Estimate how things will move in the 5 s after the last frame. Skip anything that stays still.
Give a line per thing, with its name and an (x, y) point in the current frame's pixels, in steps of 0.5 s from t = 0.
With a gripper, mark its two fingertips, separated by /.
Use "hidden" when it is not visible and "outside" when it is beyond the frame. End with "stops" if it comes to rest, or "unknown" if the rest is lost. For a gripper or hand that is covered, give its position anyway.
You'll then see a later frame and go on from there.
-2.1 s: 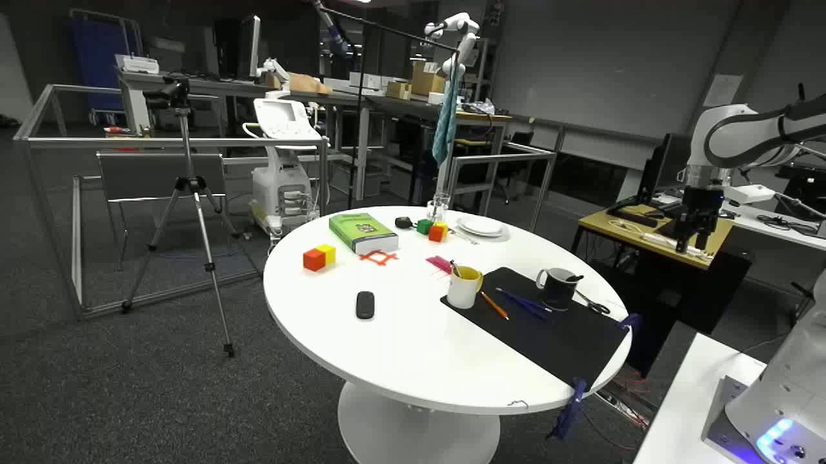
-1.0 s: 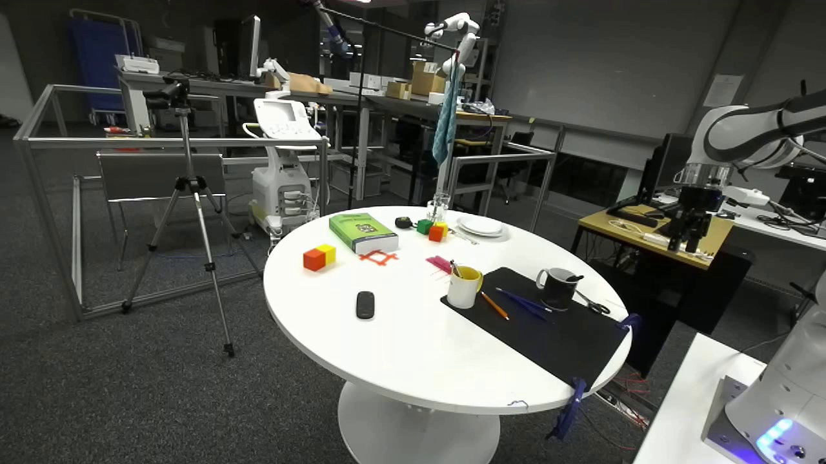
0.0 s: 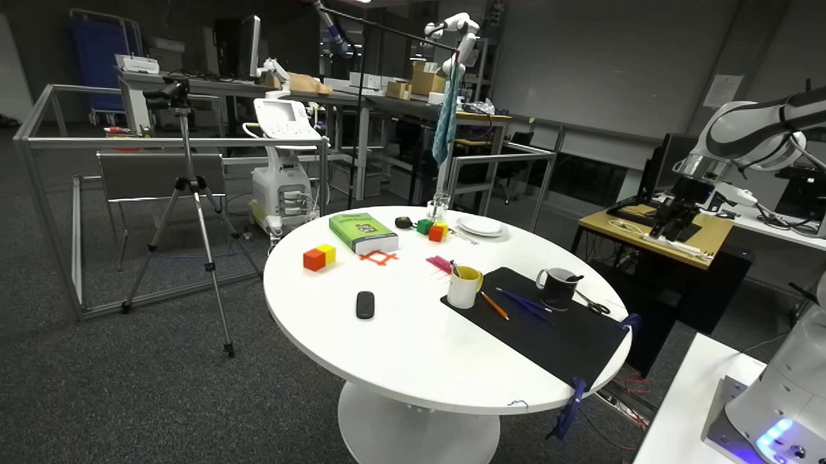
gripper: (668, 240)/(653, 238) (663, 238)/(647, 235) (654, 227)/(637, 223) (657, 222)/(635, 223) (635, 254)/(611, 256) (631, 256)/(608, 258) (626, 268)/(603, 268) (623, 276)/(600, 276) (616, 282)/(593, 282) (611, 284)/(589, 284) (609, 286)/(585, 286)

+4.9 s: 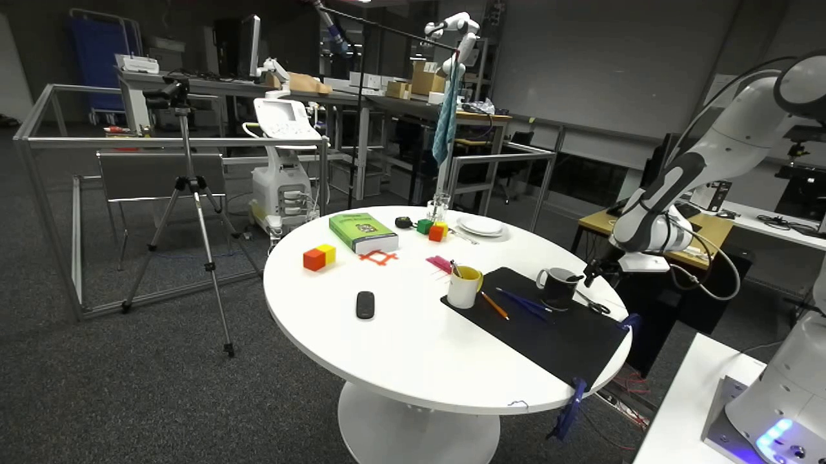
black-handled scissors: (592, 304) (592, 304) (592, 304) (592, 304) (592, 304) (592, 304) (592, 304) (590, 304) (585, 296) (582, 279) (581, 259)
gripper: (610, 285)/(586, 286) (604, 291)/(581, 290) (600, 295)/(577, 294) (598, 296)/(575, 296) (599, 296)/(575, 295) (602, 300)/(578, 298) (594, 299)/(580, 299) (587, 297)/(583, 297) (581, 293)/(578, 293) (579, 275)/(575, 274) (585, 259)/(581, 259)

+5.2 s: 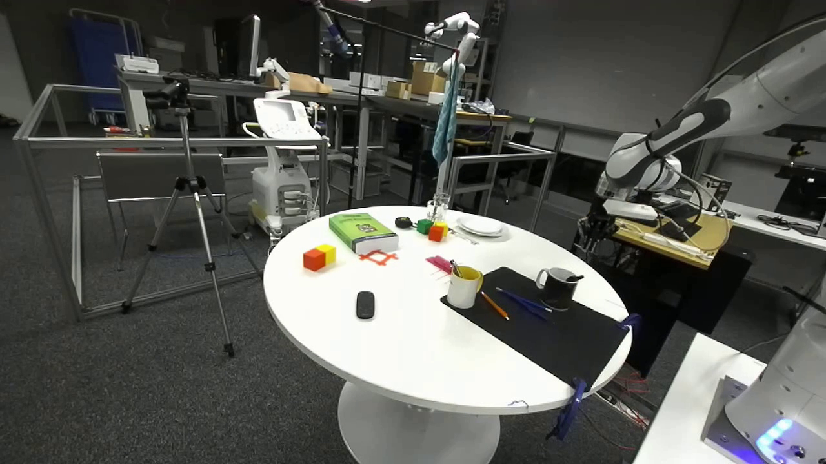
black-handled scissors: (581, 251) (587, 235) (588, 241) (585, 245) (582, 247) (581, 250) (582, 252) (587, 254) (586, 253) (573, 255) (568, 259)
gripper: (588, 250)/(585, 250) (594, 236)/(590, 236) (594, 244)/(590, 243) (590, 245)/(585, 245) (584, 248)/(580, 248) (582, 253)/(578, 253) (582, 253)/(578, 253) (588, 257)/(584, 257) (592, 252)/(588, 253) (576, 257)/(571, 257) (569, 263)/(565, 263)

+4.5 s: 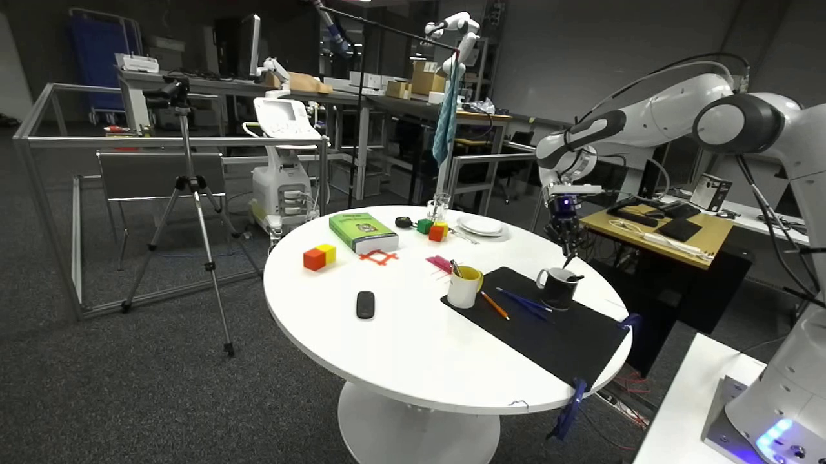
black-handled scissors: (572, 255) (568, 259) (571, 260) (575, 261) (578, 262) (573, 265) (568, 268) (567, 273) (567, 278) stops
gripper: (575, 258)/(570, 258) (569, 263)/(565, 263) (580, 257)/(576, 258) (585, 255)/(581, 256) (584, 259)/(580, 260) (578, 263)/(574, 263) (568, 270)/(564, 270) (567, 273)/(561, 273) (573, 270)/(554, 272) (576, 263)/(551, 264) (575, 248)/(551, 248)

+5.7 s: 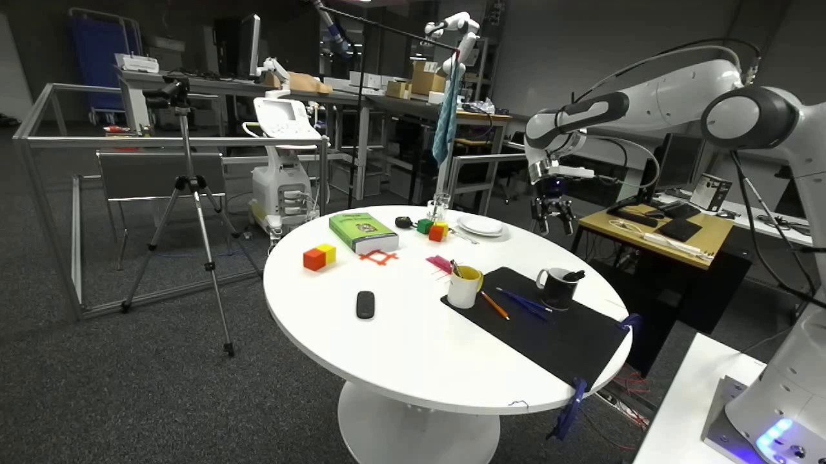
gripper: (569, 235)/(547, 235) (563, 245)/(544, 246) (561, 261)/(545, 264) (559, 271)/(544, 274) (559, 272)/(544, 276) (556, 273)/(541, 276) (540, 274)/(522, 274) (522, 277)/(504, 275) (524, 282)/(507, 282) (528, 288)/(512, 289) (527, 293)/(511, 294)

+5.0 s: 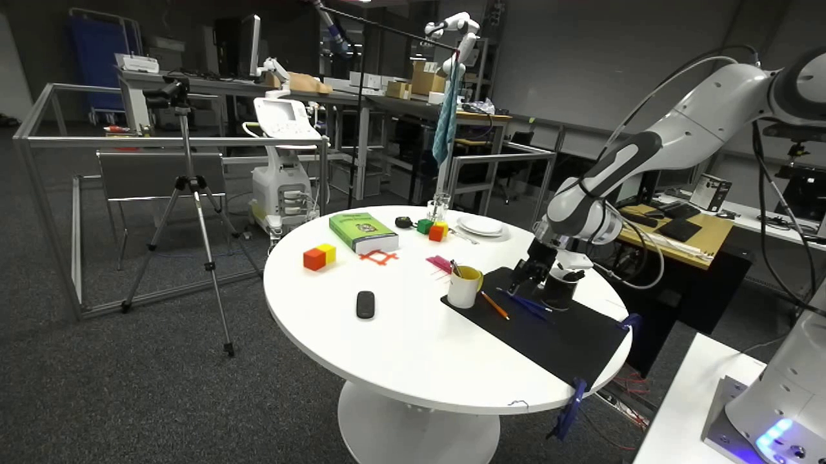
gripper: (527, 293)/(511, 294) (515, 301)/(500, 305) (509, 292)/(495, 299) (503, 281)/(485, 286) (504, 278)/(485, 283) (505, 280)/(486, 286) (508, 283)/(489, 289) (512, 283)/(494, 288) (517, 287)/(498, 293) (517, 290)/(499, 296) (519, 294)/(501, 300)

